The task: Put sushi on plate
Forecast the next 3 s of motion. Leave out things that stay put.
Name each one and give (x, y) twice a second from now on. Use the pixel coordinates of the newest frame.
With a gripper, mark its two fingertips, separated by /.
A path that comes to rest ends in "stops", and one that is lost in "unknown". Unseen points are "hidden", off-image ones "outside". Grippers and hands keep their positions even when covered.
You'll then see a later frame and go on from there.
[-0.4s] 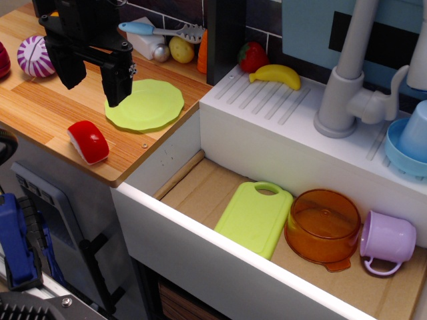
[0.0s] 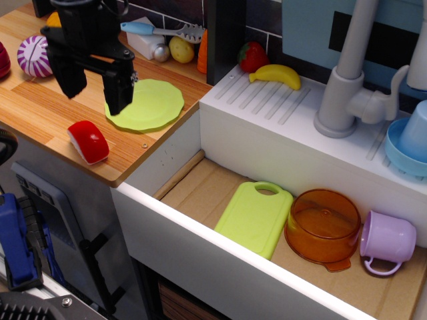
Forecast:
black robot gripper: (73, 97)/(115, 114) (73, 108)/(120, 119) (73, 119)/(126, 124) (70, 131)/(125, 132) (67, 144)/(121, 141) (66, 153)/(118, 149) (78, 163)/(111, 159)

